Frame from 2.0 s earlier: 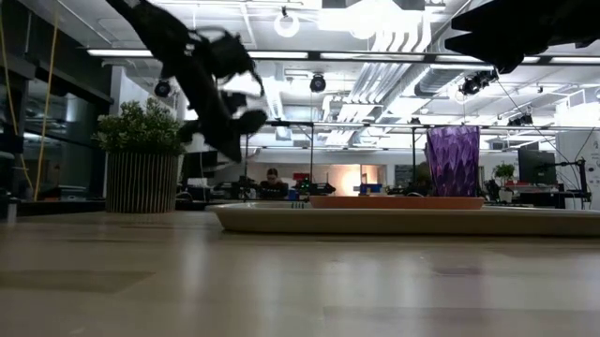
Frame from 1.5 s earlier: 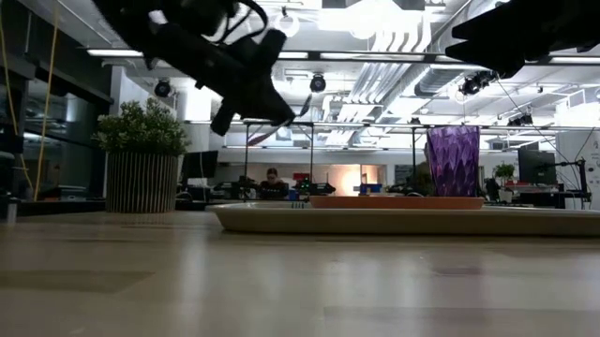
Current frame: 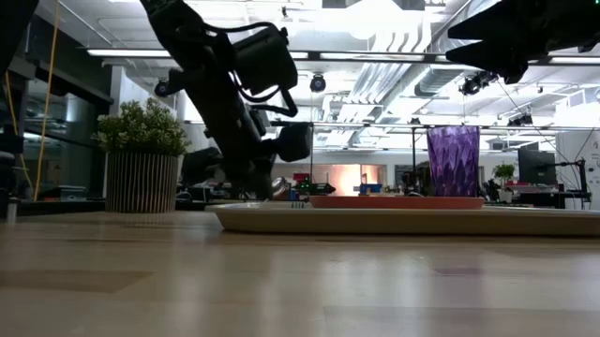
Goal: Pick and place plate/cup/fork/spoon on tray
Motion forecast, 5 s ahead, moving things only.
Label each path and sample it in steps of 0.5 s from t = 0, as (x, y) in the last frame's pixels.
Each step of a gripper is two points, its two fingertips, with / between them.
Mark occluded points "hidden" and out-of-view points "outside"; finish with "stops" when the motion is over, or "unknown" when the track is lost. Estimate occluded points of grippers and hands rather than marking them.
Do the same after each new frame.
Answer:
robot's left gripper: (271, 196)/(271, 196) (267, 213)/(267, 213) (268, 212)/(268, 212) (266, 212)/(268, 211) (261, 211)/(273, 208) (239, 126)/(252, 124) (191, 38)/(193, 38) (197, 23)/(195, 17) (184, 43)/(182, 39) (181, 49)/(180, 46) (181, 36)/(181, 36)
robot's right gripper: (448, 33)/(446, 52) (448, 35)/(446, 55) (448, 36)/(446, 56) (448, 36)/(446, 56) (448, 36)/(446, 56) (448, 39)/(446, 59) (448, 38)/(446, 58) (448, 37)/(446, 58) (448, 40)/(446, 62) (448, 41)/(448, 62) (460, 59)/(460, 60)

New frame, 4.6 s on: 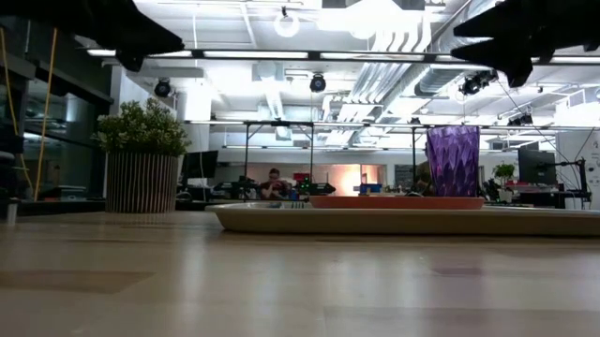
robot's left gripper: (182, 47)/(181, 44) (182, 33)/(181, 33) (182, 31)/(182, 31) (185, 17)/(184, 17) (184, 18)/(184, 17) (177, 37)/(177, 37) (160, 55)/(160, 55) (156, 68)/(156, 68) (148, 67)/(148, 67) (148, 71)/(148, 71) (148, 72)/(148, 72)
robot's right gripper: (452, 34)/(449, 54) (451, 60)/(451, 60) (447, 70)/(447, 71) (459, 81)/(459, 81) (468, 84)/(468, 84) (468, 78)/(468, 78) stops

